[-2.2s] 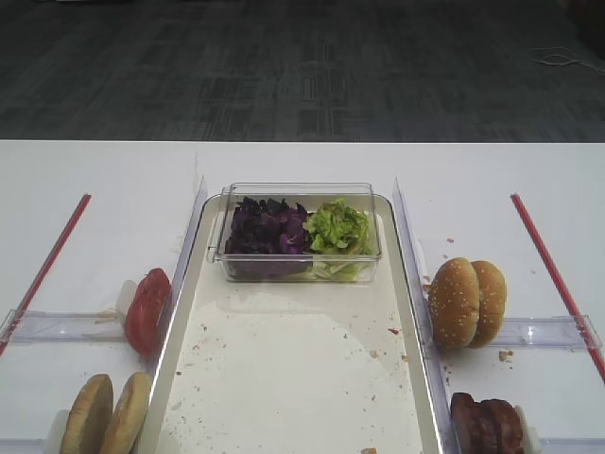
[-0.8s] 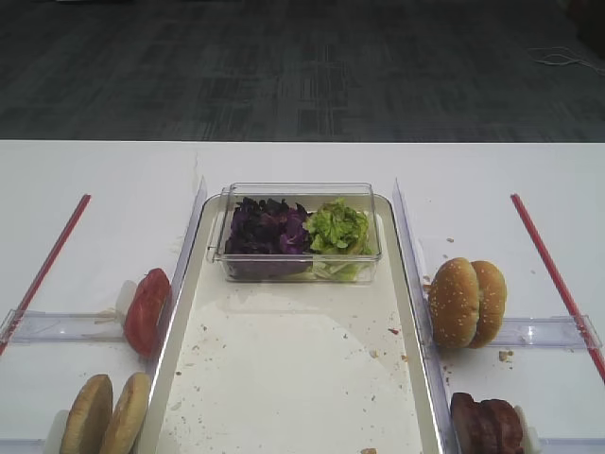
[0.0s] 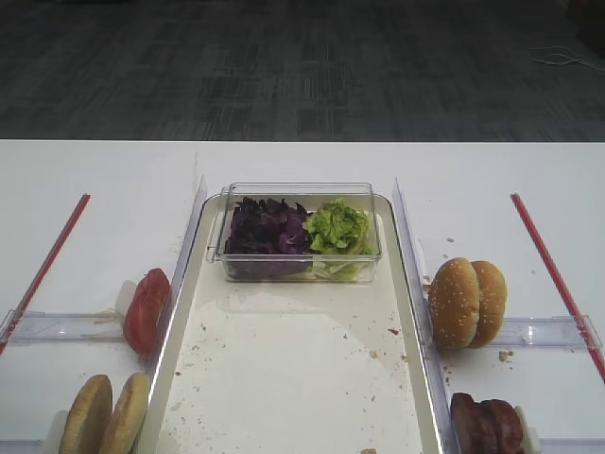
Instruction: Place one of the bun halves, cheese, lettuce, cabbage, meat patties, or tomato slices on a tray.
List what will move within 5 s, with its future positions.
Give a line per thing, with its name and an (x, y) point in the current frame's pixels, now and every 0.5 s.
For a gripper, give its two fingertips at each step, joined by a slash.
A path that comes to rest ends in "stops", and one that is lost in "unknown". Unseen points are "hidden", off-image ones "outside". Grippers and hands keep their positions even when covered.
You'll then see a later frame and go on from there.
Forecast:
robot's left gripper: outside outside outside outside/(47, 396) (48, 437)/(130, 449) outside (113, 436)/(189, 446) (114, 417)/(177, 425) (112, 445)/outside (115, 424)/(165, 437) (118, 423)/(158, 434)

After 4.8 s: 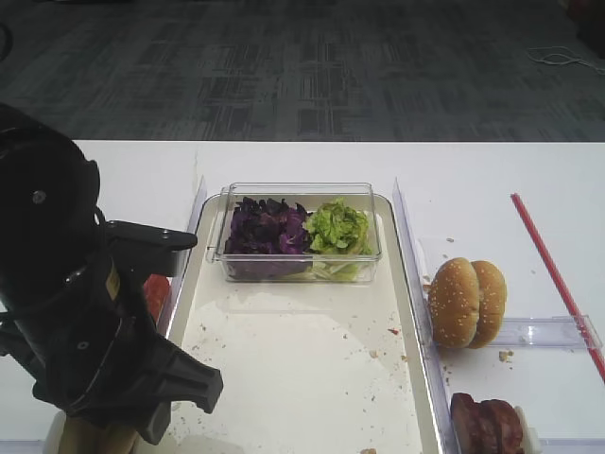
plain bun half: (126, 417) (125, 417) (117, 419) (112, 421) (112, 420) (121, 414) (156, 398) (206, 383) (255, 367) (273, 348) (282, 349)
plain bun half: (87, 419) (87, 419) (87, 419) (87, 419) (88, 419) (97, 421) (113, 424) (117, 425) stops
robot's left gripper: (117, 423)/(159, 434) (120, 423)/(155, 432) (113, 419)/(142, 426) (113, 421)/(137, 427) (118, 424)/(129, 427) (129, 402)/(140, 405) (153, 367)/(163, 370) (171, 350)/(181, 353) (256, 339)/(265, 342) (272, 332)/(279, 332) (274, 332)/(279, 330)

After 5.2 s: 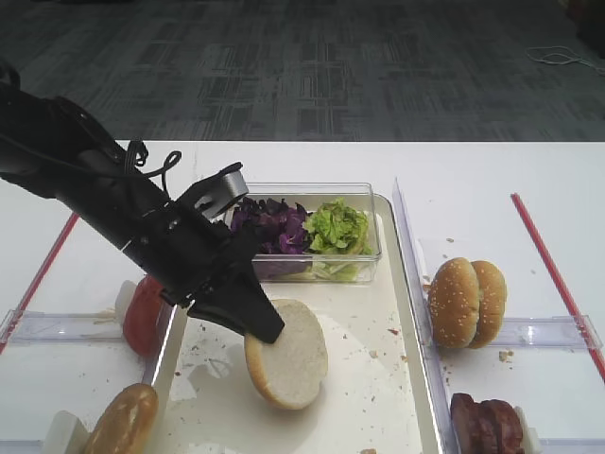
plain bun half: (286, 354) (273, 342) (271, 342) (272, 342) (272, 343) (272, 344) (270, 345) (268, 344) (271, 346) (277, 361) (277, 361)
robot's left gripper: (275, 341)/(280, 339) (256, 326)/(260, 325) (259, 332)/(263, 330) (260, 330)/(264, 328) (261, 328)/(268, 325) (255, 330)/(275, 321) (251, 329)/(281, 316) (249, 329)/(285, 313) (251, 323)/(290, 315) (237, 290)/(281, 298) (181, 204)/(230, 227)

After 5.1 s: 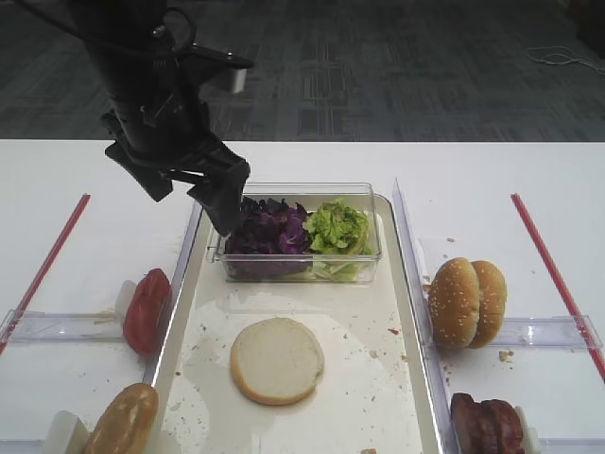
robot's left gripper: (176, 200)/(226, 224) (127, 186)/(182, 205) (41, 173)/(101, 184) (5, 171)/(68, 179) outside/(42, 196) outside outside outside outside stops

